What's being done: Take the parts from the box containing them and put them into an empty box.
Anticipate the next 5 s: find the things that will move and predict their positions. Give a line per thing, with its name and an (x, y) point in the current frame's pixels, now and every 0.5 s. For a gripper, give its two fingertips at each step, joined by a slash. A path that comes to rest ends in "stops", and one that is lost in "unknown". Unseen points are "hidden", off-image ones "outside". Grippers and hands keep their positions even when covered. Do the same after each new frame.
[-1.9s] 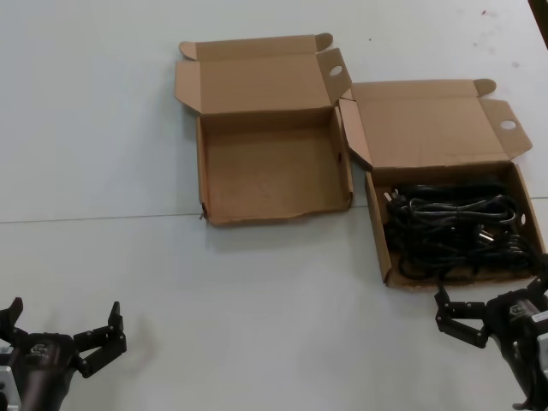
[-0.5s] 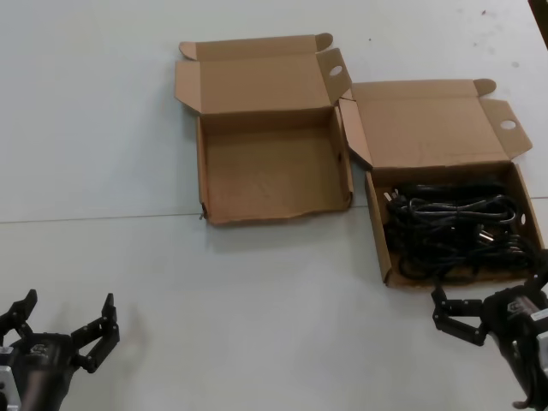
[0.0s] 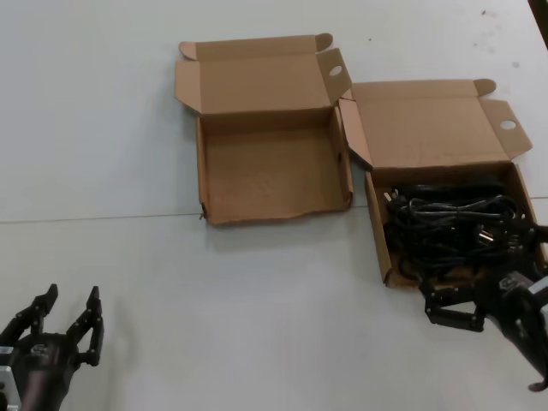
robot's left gripper: (69, 283)/(118, 283) (87, 280)/(103, 280) (91, 280)/(99, 280) stops
robot's right gripper: (421, 269)/(505, 217) (403, 286)/(469, 208) (392, 291)/(447, 204) (391, 316)/(412, 218) (417, 331)/(393, 248) (454, 300)/(437, 216) (461, 281)/(464, 196) (447, 237)/(458, 164) (429, 215)/(440, 164) (420, 211)/(424, 190) (419, 204)/(421, 197)

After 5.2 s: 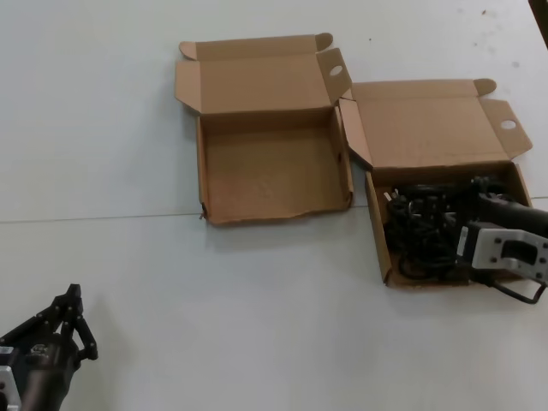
bundled black power cord: (463, 216) (463, 216) (463, 216) (463, 215) (459, 211) (444, 195) (394, 171) (343, 146) (302, 142) (275, 169) (247, 195)
robot's right gripper: (419, 206)/(420, 200) (419, 218)/(421, 207) (423, 237)/(430, 203) (423, 223)/(431, 197) (421, 214)/(424, 206) (415, 177)/(417, 170) (356, 102)/(359, 93) (314, 116)/(317, 108) (297, 122)/(301, 115) (294, 123)/(298, 116) (321, 118)/(347, 82)

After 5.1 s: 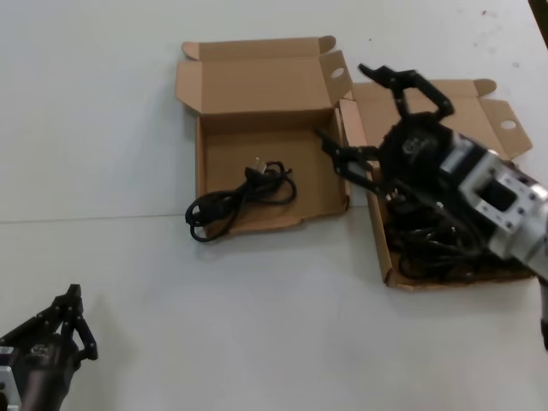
robot's left gripper: (91, 280)/(99, 280) (91, 280)/(99, 280) (85, 280)/(104, 280) (69, 283)/(118, 283) (49, 290)/(132, 290) (43, 293)/(136, 293) stops
robot's right gripper: (327, 123)/(361, 80) (339, 165)/(406, 98) (348, 181)/(427, 108) (368, 199)/(452, 137) (390, 220)/(476, 169) (413, 244)/(500, 203) (436, 272)/(526, 240) (446, 283)/(536, 255) stops

